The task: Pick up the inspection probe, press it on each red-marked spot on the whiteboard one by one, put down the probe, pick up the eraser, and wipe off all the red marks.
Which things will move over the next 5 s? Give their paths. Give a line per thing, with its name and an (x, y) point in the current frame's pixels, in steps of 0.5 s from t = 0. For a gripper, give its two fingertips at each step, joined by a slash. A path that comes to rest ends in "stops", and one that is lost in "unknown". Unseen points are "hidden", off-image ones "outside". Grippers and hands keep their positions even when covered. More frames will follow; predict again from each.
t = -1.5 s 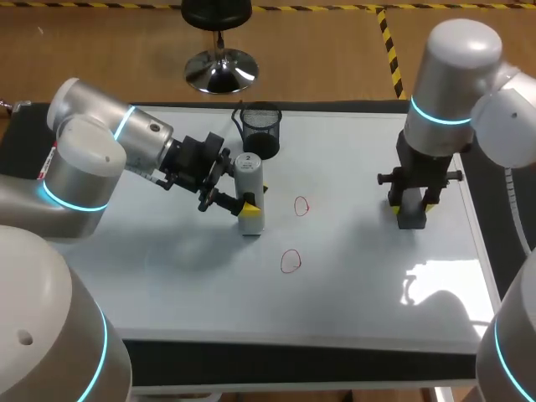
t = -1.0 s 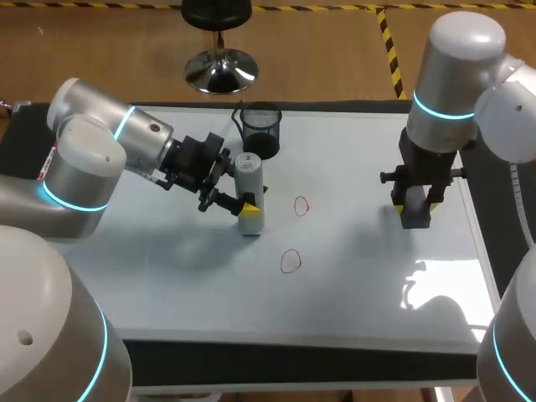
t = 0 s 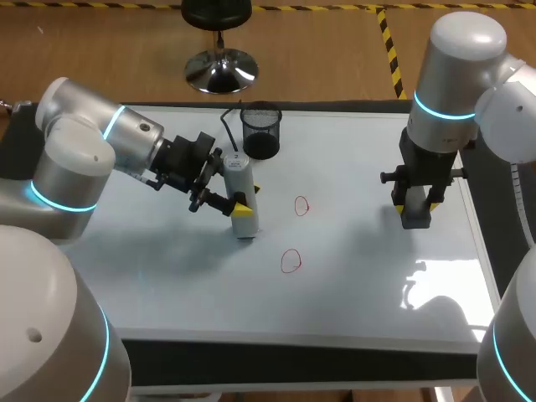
grey cylindrical inspection probe: (241, 194) (226, 189) (210, 184) (192, 183) (173, 182) (157, 181) stops
dark grey whiteboard eraser: (415, 207) (415, 207) (415, 207) (415, 207) (415, 207) (415, 207) (415, 207) (413, 207) (391, 215) (363, 226) (331, 226)
robot's left gripper: (259, 191)/(253, 210) (246, 182)/(241, 202) (230, 178)/(225, 199) (205, 179)/(200, 199) (184, 173)/(180, 194) (174, 176)/(170, 196) stops
robot's right gripper: (401, 212)/(424, 211) (401, 212)/(424, 211) (401, 212)/(424, 211) (401, 212)/(424, 211) (401, 212)/(424, 211) (401, 212)/(424, 211) (401, 212)/(424, 211) (401, 212)/(424, 211) (381, 223)/(404, 222) (350, 229)/(373, 229) (316, 229)/(339, 228)

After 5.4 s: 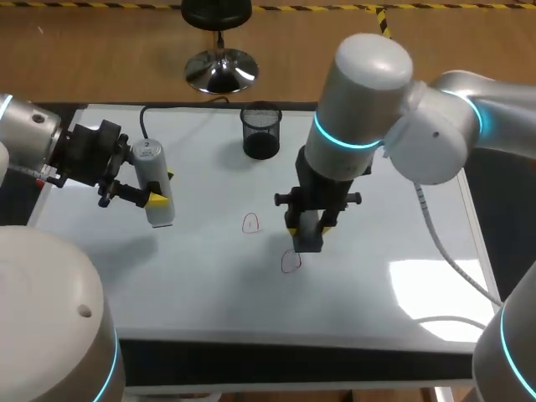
dark grey whiteboard eraser: (307, 230) (277, 239) (258, 239) (239, 237) (226, 240) (228, 237) (234, 232) (245, 226) (265, 219) (253, 225) (240, 232)
robot's right gripper: (293, 234)/(316, 234) (262, 242)/(286, 241) (243, 243)/(266, 243) (226, 239)/(249, 240) (213, 244)/(236, 245) (205, 240)/(227, 242) (212, 237)/(234, 239) (233, 230)/(255, 232) (255, 223)/(277, 225) (247, 223)/(269, 225) (229, 235)/(252, 236)

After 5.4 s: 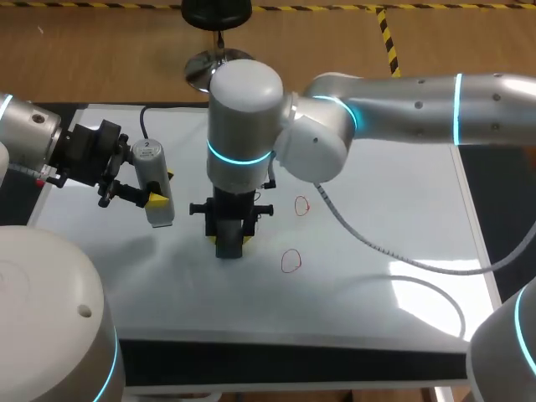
dark grey whiteboard eraser: (229, 238) (237, 234) (251, 229) (262, 227) (284, 219) (305, 210) (335, 209) (367, 211) (388, 213) (400, 217) (405, 218)
robot's right gripper: (217, 242)/(240, 242) (225, 238)/(247, 238) (242, 234)/(264, 234) (246, 234)/(268, 234) (261, 222)/(284, 222) (289, 216)/(312, 216) (320, 215)/(344, 214) (354, 216)/(377, 216) (376, 220)/(399, 219) (387, 222)/(410, 222) (389, 223)/(412, 223)

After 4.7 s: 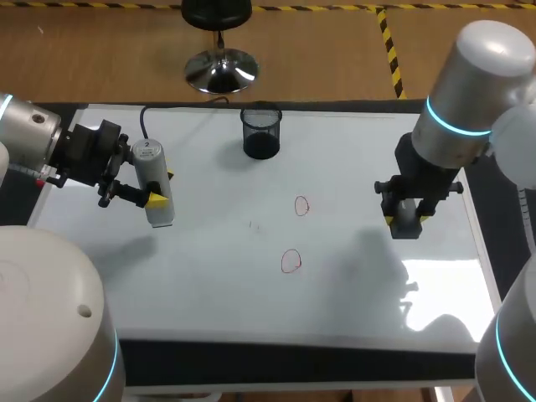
grey cylindrical inspection probe: (154, 183) (154, 183) (167, 186) (192, 188) (216, 192) (234, 199) (253, 204) (275, 208) (281, 216) (282, 223) (283, 229)
robot's left gripper: (172, 177)/(168, 198) (172, 177)/(168, 198) (185, 180)/(181, 202) (211, 184)/(205, 205) (236, 187)/(229, 207) (254, 197)/(248, 217) (270, 200)/(264, 220) (294, 204)/(289, 224) (299, 213)/(293, 233) (300, 220)/(295, 240) (301, 226)/(295, 246)

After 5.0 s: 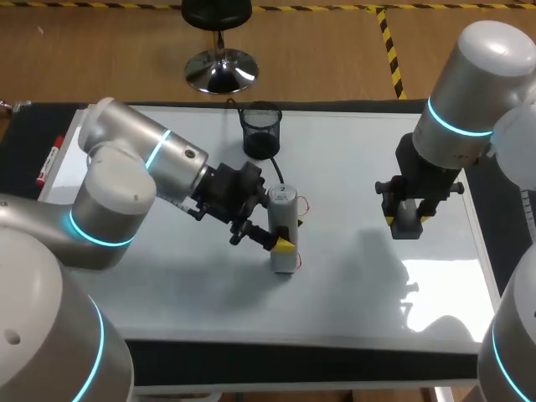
grey cylindrical inspection probe: (283, 229) (287, 230) (290, 231) (288, 233) (285, 235) (285, 235) (284, 235) (282, 234) (279, 232) (266, 231) (251, 231)
robot's left gripper: (301, 226)/(295, 246) (307, 227)/(301, 248) (306, 231)/(301, 252) (303, 232)/(298, 253) (302, 234)/(297, 255) (302, 235)/(296, 256) (301, 236)/(295, 257) (300, 235)/(294, 257) (299, 229)/(294, 253) (290, 223)/(285, 247) (280, 226)/(275, 251)

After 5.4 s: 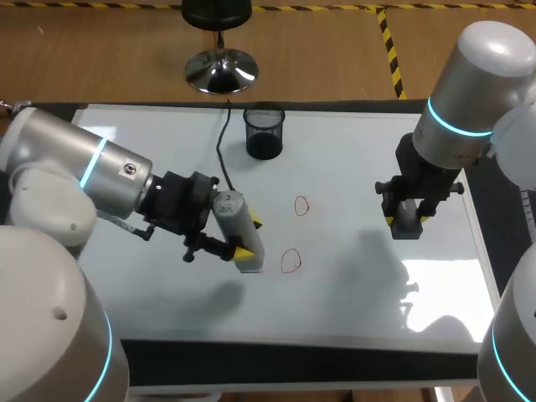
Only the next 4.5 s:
grey cylindrical inspection probe: (239, 231) (200, 229) (167, 229) (148, 229) stops
dark grey whiteboard eraser: (405, 218) (405, 218) (405, 218) (401, 222) (389, 234) (374, 247) (338, 269) (320, 278) (302, 276) (284, 282)
robot's left gripper: (262, 227)/(256, 253) (223, 224)/(218, 249) (185, 220)/(180, 246) (172, 223)/(167, 250) stops
robot's right gripper: (389, 223)/(412, 223) (389, 223)/(412, 223) (389, 223)/(412, 223) (389, 223)/(412, 223) (381, 233)/(404, 234) (358, 251)/(382, 252) (320, 279)/(345, 278) (303, 283)/(328, 280) (287, 280)/(312, 278) (268, 287)/(292, 286)

